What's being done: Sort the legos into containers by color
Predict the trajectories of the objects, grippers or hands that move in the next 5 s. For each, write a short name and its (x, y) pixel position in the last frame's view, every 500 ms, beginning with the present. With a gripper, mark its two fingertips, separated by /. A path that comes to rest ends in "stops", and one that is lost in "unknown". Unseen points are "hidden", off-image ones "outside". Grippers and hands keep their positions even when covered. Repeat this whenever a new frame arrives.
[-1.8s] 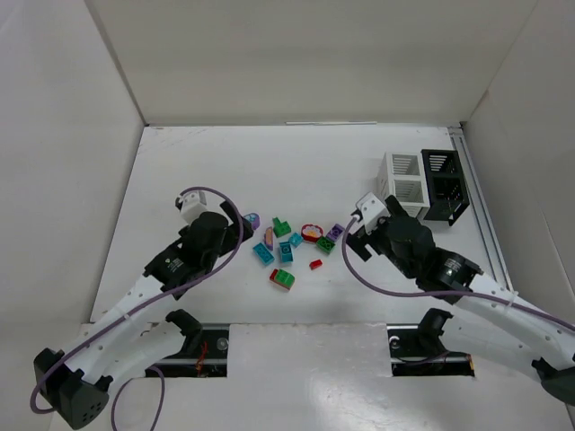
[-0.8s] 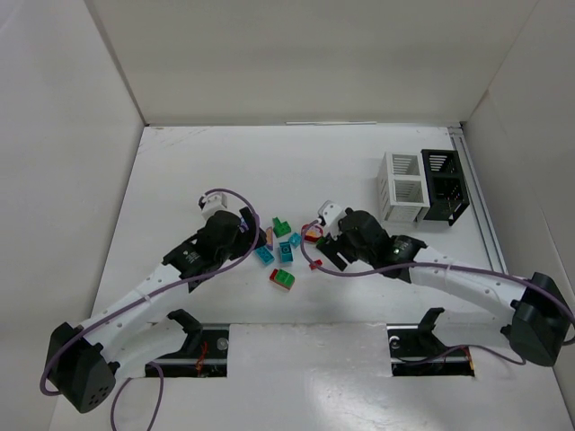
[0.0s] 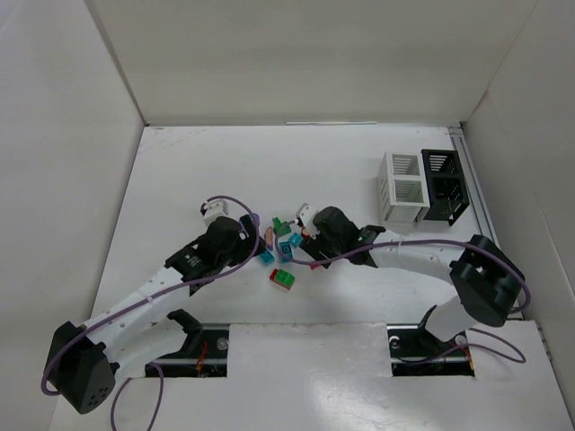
robot's left gripper: (235, 253)/(264, 242) (235, 252)/(263, 241) (235, 252)/(263, 241) (234, 254)/(263, 243) (234, 255)/(263, 244) (234, 255)/(263, 244) (235, 255)/(263, 244) (240, 247)/(269, 237) (262, 227)/(291, 220) (267, 227)/(294, 221) (267, 213)/(295, 213)
robot's right gripper: (319, 254)/(332, 235) (317, 247)/(327, 235) (312, 256)/(324, 240) (310, 255)/(320, 237) (308, 255)/(317, 238) (310, 255)/(318, 240) (314, 252)/(319, 244) (368, 197)/(377, 191) (408, 167)/(418, 162) (399, 166)/(417, 156) (397, 166)/(416, 155)

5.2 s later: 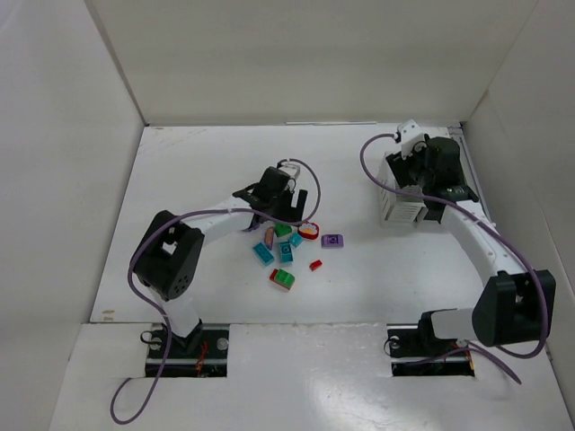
green square brick: (282, 228) (282, 228) (275, 234) (274, 236) hidden (274, 239) (279, 209) (296, 196) (304, 195) (308, 194) (314, 200)
purple and orange curved piece: (269, 238) (269, 238) (267, 240) (265, 242) (264, 243) (260, 244) (256, 243) (256, 243) hidden hidden hidden
robot's left gripper: (276, 212)/(300, 218) (279, 218)/(295, 225) (279, 222)/(285, 224) (270, 224)/(287, 228) (269, 232)/(283, 235) (273, 234)/(281, 235) (271, 193)/(280, 192) (289, 187)/(297, 183) (295, 187)/(302, 183) (295, 188)/(302, 184) (298, 194)/(304, 190)
robot's right gripper: (397, 167)/(416, 156) (395, 171)/(414, 159) (394, 172)/(414, 160) (395, 174)/(415, 162) (394, 174)/(414, 162) (394, 175)/(414, 163) (362, 193)/(380, 174) (303, 209)/(317, 185) (299, 201)/(315, 181) (296, 197)/(301, 189) (307, 205)/(310, 198)

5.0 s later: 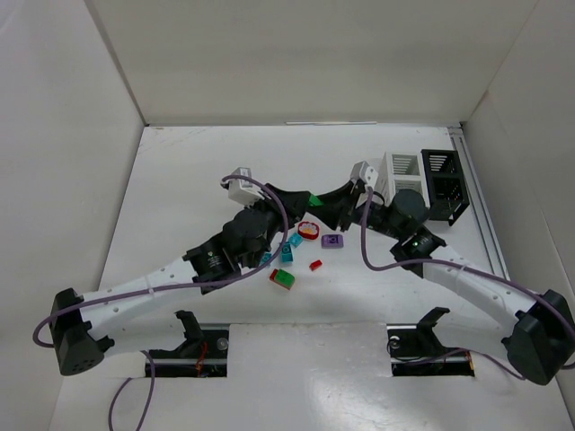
green square brick: (314, 200) (330, 197) (386, 169) hidden hidden hidden hidden hidden hidden hidden hidden
tiny green brick: hidden (296, 210) (284, 211) (284, 211) (284, 211) (284, 211) hidden hidden hidden (333, 208) (332, 207)
robot's left gripper: (298, 194)/(304, 191) (271, 184)/(273, 182) (273, 192)/(279, 189) (278, 186)/(289, 182) (287, 193)/(302, 190) (278, 207)/(293, 203) (283, 211)/(288, 210) (288, 207)/(292, 207) (326, 192)/(329, 193) (331, 210)/(332, 212) (330, 209)/(331, 212)
robot's right gripper: (307, 206)/(310, 199) (324, 202)/(328, 196) (382, 174)/(388, 170) (405, 161)/(412, 158) (399, 163)/(419, 155) (410, 165)/(433, 157) (412, 174)/(434, 166) (403, 184)/(424, 174) (351, 212)/(358, 187) (327, 226)/(332, 198) (324, 218)/(330, 193)

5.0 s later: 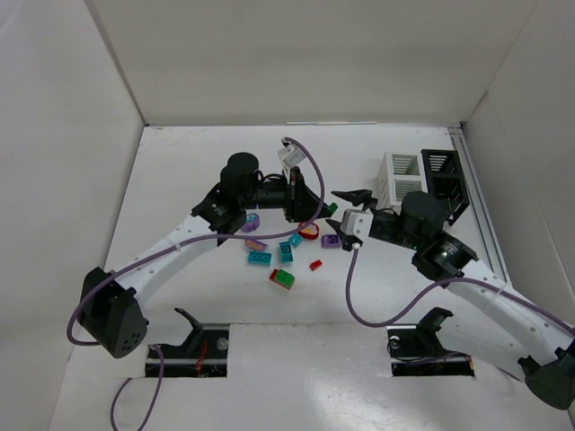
tiny green brick: (332, 207) (332, 207) hidden hidden hidden hidden hidden hidden (404, 172) stops
robot's left gripper: (330, 209)/(331, 212) (330, 210)/(332, 212) (327, 216)/(329, 219) (325, 216)/(329, 227) (313, 201)/(329, 219) (260, 202)/(290, 199) (264, 215)/(295, 212) (263, 243)/(293, 240) (237, 259)/(264, 246) (233, 265)/(259, 251) (232, 265)/(258, 250)
robot's right gripper: (324, 218)/(330, 193) (324, 215)/(328, 198) (324, 221)/(325, 212) (324, 221)/(325, 217) (342, 197)/(343, 193) (406, 154)/(409, 152) (404, 162)/(413, 158) (390, 167)/(412, 153) (313, 275)/(318, 250) (288, 290)/(294, 268) (279, 284)/(285, 267)

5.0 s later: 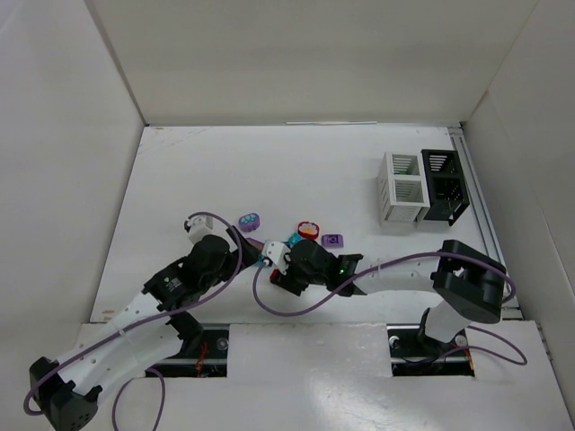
bright green studded brick: hidden hidden hidden (282, 263) (287, 260) (286, 262) (284, 257) (282, 256) (286, 250) (313, 214) (365, 163)
long red brick: (281, 280) hidden hidden (278, 267) (282, 267) (281, 268) (279, 263) (278, 262) (277, 261) (276, 254) (270, 234)
robot's left gripper: (232, 265)/(258, 250) (231, 266)/(257, 251) (229, 266)/(255, 252) (255, 248)/(275, 251) (275, 250)/(286, 275) (280, 256)/(285, 273) (282, 257)/(287, 270) (279, 253)/(284, 267) (280, 256)/(284, 264) (276, 249)/(281, 256) (269, 228)/(276, 229)
robot's right gripper: (279, 284)/(285, 267) (277, 284)/(282, 267) (282, 281)/(286, 271) (286, 250)/(289, 238) (288, 270)/(284, 258) (289, 272)/(284, 260) (285, 264)/(282, 252) (284, 264)/(280, 253) (284, 263)/(281, 252) (311, 220)/(311, 209) (373, 156)/(382, 151)

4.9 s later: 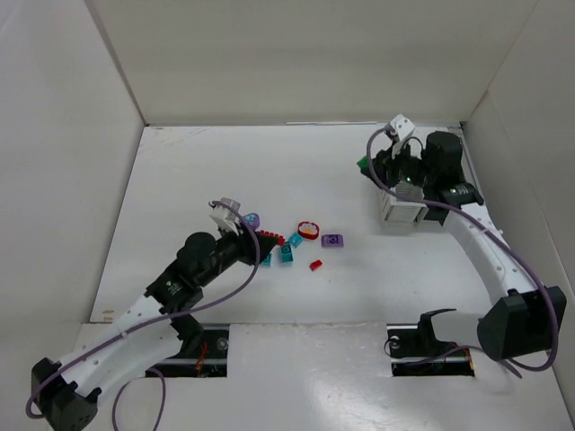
bright green studded brick: (365, 163) hidden (402, 170) hidden hidden hidden hidden hidden hidden hidden hidden
long red brick: (270, 238) (270, 216) (282, 208) (343, 170) (403, 180) (403, 194) hidden hidden hidden hidden hidden
robot's left gripper: (270, 234)/(276, 236) (267, 214)/(275, 214) (278, 206)/(286, 206) (344, 164)/(351, 166) (403, 173)/(410, 176) (398, 174)/(419, 183) (345, 177)/(373, 190) (248, 250)/(275, 243) (237, 261)/(261, 249) (234, 264)/(258, 251) (241, 264)/(265, 252)
robot's right gripper: (361, 168)/(369, 162) (401, 151)/(412, 148) (398, 160)/(418, 153) (446, 171)/(485, 171) (456, 197)/(497, 200) (448, 198)/(489, 199) (416, 199)/(450, 185) (326, 235)/(334, 209) (309, 235)/(314, 213) (310, 228)/(313, 216) (398, 176)/(411, 168)

